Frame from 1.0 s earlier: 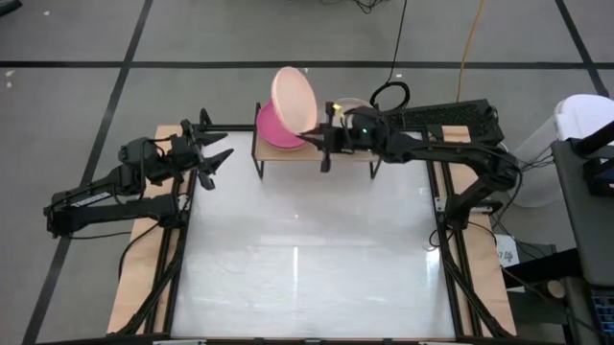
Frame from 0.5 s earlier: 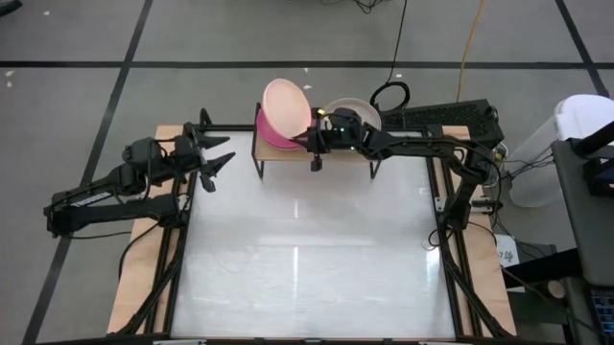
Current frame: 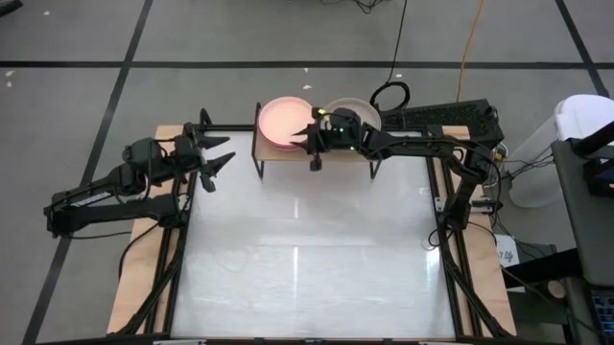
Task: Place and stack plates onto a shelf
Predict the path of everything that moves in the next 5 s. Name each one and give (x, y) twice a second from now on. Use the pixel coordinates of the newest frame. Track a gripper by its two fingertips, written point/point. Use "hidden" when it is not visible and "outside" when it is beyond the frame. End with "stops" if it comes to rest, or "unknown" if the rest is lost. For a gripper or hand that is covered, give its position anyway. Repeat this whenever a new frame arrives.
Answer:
robot's left gripper: (231, 138)/(236, 153) (203, 137)/(207, 150) (218, 156)/(218, 158) (221, 160)/(222, 162) (232, 170)/(232, 171) stops
robot's right gripper: (290, 141)/(291, 136) (333, 121)/(333, 117) (388, 143)/(388, 143) (401, 148)/(401, 148) (399, 155)/(399, 155) stops

